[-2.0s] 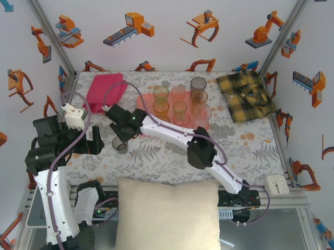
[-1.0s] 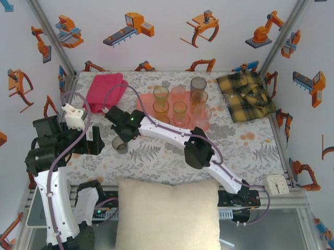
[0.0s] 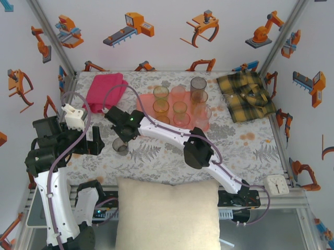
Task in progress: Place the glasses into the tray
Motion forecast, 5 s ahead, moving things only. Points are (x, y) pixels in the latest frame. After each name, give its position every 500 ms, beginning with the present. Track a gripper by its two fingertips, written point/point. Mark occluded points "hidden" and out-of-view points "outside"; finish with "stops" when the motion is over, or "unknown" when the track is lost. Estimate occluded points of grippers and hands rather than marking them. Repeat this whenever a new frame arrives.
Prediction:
small grey glass: (121, 146) (124, 142) (128, 135) (133, 126) (138, 120) (139, 121) (140, 121) (140, 122) (141, 123) (141, 125) (143, 126)
robot's right gripper: (122, 133)/(123, 132) (125, 129)/(126, 129) (129, 122)/(130, 121) (136, 112)/(136, 112) (141, 107)/(141, 107) (142, 109)/(143, 108) (143, 108)/(144, 108) (143, 109)/(143, 108) (142, 110)/(143, 110) (144, 112)/(144, 112) (145, 113)/(146, 113)

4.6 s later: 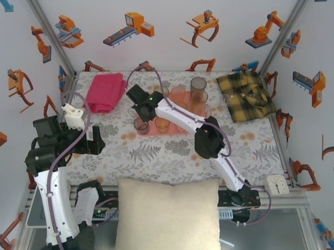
robot's right gripper: (144, 113)/(144, 112) (145, 113)/(146, 112) (144, 114)/(147, 112) (143, 114)/(147, 112) (143, 114)/(148, 112) (142, 110)/(146, 108) (143, 97)/(148, 94) (231, 73)/(240, 73) (245, 95)/(252, 97) (246, 93)/(252, 96) (242, 92)/(247, 95)

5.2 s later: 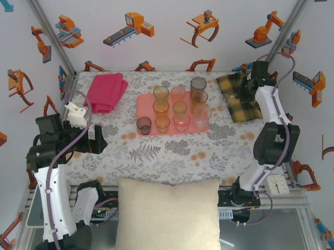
small clear glass: (224, 102) (224, 102) (224, 102) (224, 102) (224, 101) (223, 99) (223, 95) (223, 89) (209, 89) (177, 91) (152, 97)
robot's left gripper: (87, 131)/(106, 134) (87, 128)/(106, 130) (87, 126)/(105, 128) (87, 126)/(105, 127) (86, 126)/(105, 128) (86, 126)/(105, 128) (86, 125)/(105, 128) (88, 125)/(107, 128) (89, 124)/(107, 127) stops
robot's right gripper: (240, 90)/(245, 93) (236, 90)/(241, 92) (232, 91)/(236, 92) (232, 93)/(235, 94) (233, 92)/(234, 93) (233, 92)/(233, 92) (233, 86)/(233, 86) (233, 79)/(233, 79) (222, 78)/(222, 78) (192, 72)/(192, 72) (153, 84)/(153, 84)

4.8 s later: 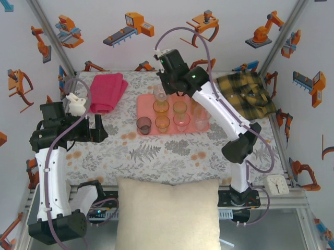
small clear glass: (160, 93) (142, 103) (141, 106) (140, 109) (141, 110) stops
robot's right gripper: (165, 79)/(165, 79) (145, 90)/(145, 90) (141, 93)/(141, 93) (141, 98)/(141, 98) (143, 99)/(143, 99) (145, 100)/(145, 100) (144, 100)/(145, 100) (144, 101)/(145, 101) (143, 102)/(145, 101) (143, 100)/(147, 99) (141, 96)/(146, 94)

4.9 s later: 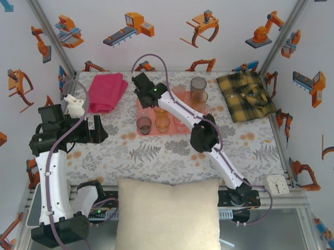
robot's right gripper: (142, 98)/(146, 96) (143, 83)/(148, 81) (208, 61)/(215, 61) (232, 113)/(237, 115) (223, 117)/(227, 118) (217, 113)/(221, 115) (213, 109)/(218, 111) (212, 110)/(216, 111) stops

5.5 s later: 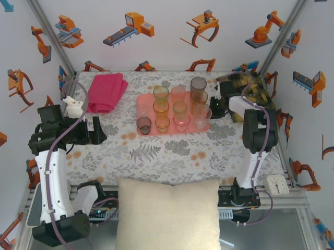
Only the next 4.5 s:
robot's left gripper: (86, 127)/(105, 128) (86, 127)/(105, 127) (86, 127)/(105, 127) (86, 127)/(105, 127) (86, 127)/(104, 127) (86, 127)/(105, 127) (86, 127)/(105, 127) (82, 122)/(102, 123) (82, 123)/(102, 124) (80, 124)/(100, 124)
robot's right gripper: (209, 110)/(213, 111) (209, 111)/(210, 111) (210, 111)/(210, 111) (210, 111)/(210, 111) (210, 112)/(210, 112) (210, 114)/(210, 114) (210, 114)/(210, 114) (210, 116)/(213, 117) (217, 112)/(221, 113) (230, 103)/(234, 105)

